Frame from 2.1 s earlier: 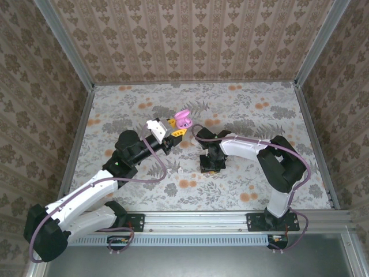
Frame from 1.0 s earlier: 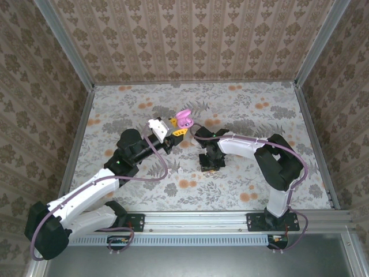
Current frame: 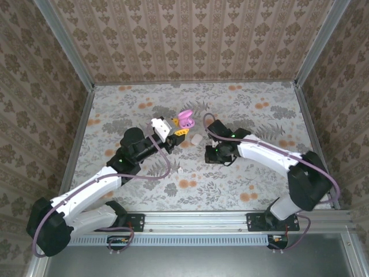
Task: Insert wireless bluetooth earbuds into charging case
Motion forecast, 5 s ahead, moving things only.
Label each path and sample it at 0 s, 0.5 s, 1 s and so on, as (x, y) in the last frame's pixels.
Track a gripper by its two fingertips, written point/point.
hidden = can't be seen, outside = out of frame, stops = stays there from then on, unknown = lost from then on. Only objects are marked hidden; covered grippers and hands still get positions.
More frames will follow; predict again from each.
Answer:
pink charging case: (186, 119) (191, 120) (196, 120) (198, 121) stops
pink earbud: hidden hidden hidden (204, 119) hidden hidden hidden hidden hidden hidden (196, 123)
robot's left gripper: (183, 123)/(187, 128) (189, 123)/(193, 127) (195, 124)/(199, 129) stops
robot's right gripper: (207, 160)/(210, 160) (213, 137)/(217, 137) (210, 121)/(213, 122) (201, 120)/(204, 121) (196, 119)/(199, 120) (195, 120)/(198, 121) (194, 122)/(198, 123) (194, 123)/(198, 123) (194, 122)/(199, 123) (196, 122)/(200, 122) (195, 119)/(198, 120)

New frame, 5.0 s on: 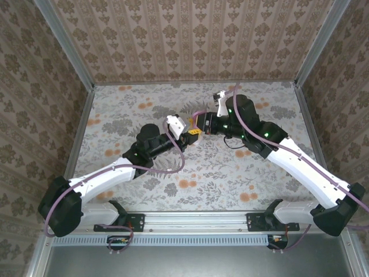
pink charging case: (199, 119) (199, 119) (201, 118) (202, 118) (204, 118) (206, 121) (206, 122) (206, 122) (206, 123) (205, 121) (206, 117)
pink earbud: (196, 123) hidden hidden hidden (201, 122) (203, 125) (204, 126) (204, 126) (203, 126) hidden hidden
robot's left gripper: (197, 123)/(201, 128) (197, 123)/(201, 129) (198, 122)/(202, 127) (199, 120)/(203, 126) (201, 122)/(205, 127) (204, 125)/(207, 131) (204, 125)/(207, 131) (204, 125)/(207, 131) (202, 123)/(206, 129) (203, 121)/(206, 126) (204, 116)/(208, 122)
robot's right gripper: (195, 119)/(198, 120) (193, 122)/(197, 122) (195, 121)/(199, 121) (209, 112)/(215, 113) (223, 103)/(230, 107) (215, 103)/(221, 109) (212, 102)/(217, 108) (208, 109)/(213, 115) (207, 114)/(213, 119) (207, 117)/(212, 123) (204, 112)/(205, 118)

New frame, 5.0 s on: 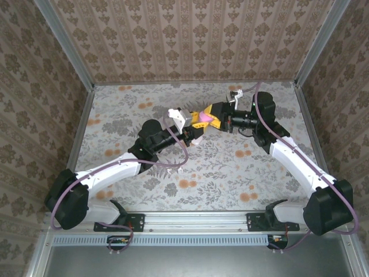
pink charging case: (206, 117) (209, 118) (221, 123) (227, 138) (228, 139) (230, 140) (231, 141) (228, 140) stops
robot's left gripper: (204, 116)/(208, 122) (203, 116)/(209, 123) (191, 116)/(202, 129) (181, 114)/(195, 126) (181, 115)/(194, 127) (182, 115)/(195, 127) (183, 114)/(196, 126) (183, 114)/(196, 126) (178, 112)/(192, 123) (156, 114)/(175, 123) (153, 115)/(171, 123)
robot's right gripper: (204, 112)/(205, 118) (205, 114)/(206, 118) (227, 122)/(229, 126) (226, 133)/(229, 137) (227, 134)/(231, 137) (228, 136)/(233, 141) (229, 136)/(235, 141) (223, 137)/(229, 143) (207, 129)/(215, 132) (191, 126)/(200, 126) (194, 133)/(202, 132)

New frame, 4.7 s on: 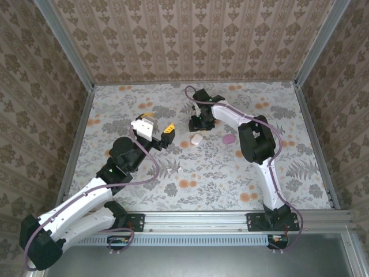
white charging case: (197, 139) (198, 143) (199, 147) (199, 147) (199, 147) (199, 147) (199, 147) (198, 141) (198, 132) (198, 129) (197, 128)
robot's left gripper: (154, 115)/(172, 123) (153, 116)/(171, 124) (153, 116)/(171, 124) (151, 117)/(170, 124) (148, 118)/(167, 125) (146, 118)/(165, 124) (146, 121)/(164, 126) (155, 127)/(170, 128) (180, 125)/(190, 129) (193, 128)/(199, 131) (197, 128)/(202, 131)
robot's right gripper: (192, 130)/(199, 130) (197, 136)/(204, 135) (200, 142)/(208, 141) (197, 146)/(201, 136) (201, 153)/(202, 141) (201, 151)/(201, 142) (201, 151)/(202, 144) (200, 144)/(202, 136) (199, 138)/(201, 128) (199, 137)/(201, 127) (198, 134)/(201, 124)

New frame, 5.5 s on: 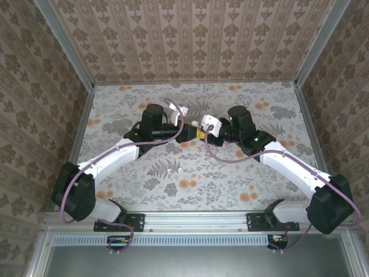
white charging case: (197, 128) (196, 126) (193, 122) (192, 120) stops
robot's left gripper: (198, 129)/(202, 131) (199, 129)/(201, 130) (193, 123)/(195, 127) (192, 118)/(195, 123) (193, 117)/(196, 121) (193, 116)/(196, 121) stops
robot's right gripper: (198, 134)/(201, 124) (198, 136)/(203, 122) (214, 114)/(225, 106) (203, 107)/(208, 113) (193, 109)/(196, 117) (192, 113)/(195, 119) (193, 113)/(196, 119) (193, 114)/(197, 119) (199, 118)/(205, 118) (198, 120)/(204, 119) (197, 122)/(204, 121)

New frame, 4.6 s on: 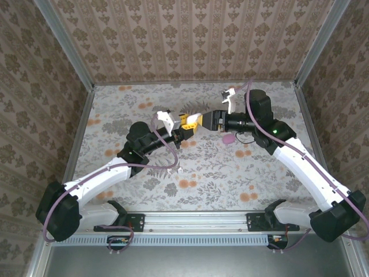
white charging case: (194, 118) (194, 118) (193, 118) (190, 115) (165, 112) (146, 119) (142, 122) (142, 122) (142, 122) (147, 120) (162, 117)
white earbud: (180, 170) (180, 170) (180, 170) (180, 170) (180, 170) (180, 170) (180, 170) (181, 169) (182, 169) (195, 168) (215, 170)
robot's left gripper: (195, 119)/(198, 123) (195, 118)/(198, 122) (196, 120)/(198, 124) (192, 117)/(194, 121) (167, 114)/(171, 118) (149, 120)/(153, 124) (145, 123)/(149, 127) (144, 124)/(149, 127) (144, 123)/(149, 127) (147, 123)/(151, 126) (167, 119)/(170, 122)
robot's right gripper: (198, 120)/(204, 119) (197, 122)/(204, 121) (197, 112)/(204, 113) (206, 106)/(213, 107) (202, 130)/(210, 133) (180, 165)/(187, 165) (175, 170)/(183, 167) (175, 169)/(183, 166) (177, 171)/(183, 168) (188, 169)/(192, 167) (214, 170)/(219, 168)

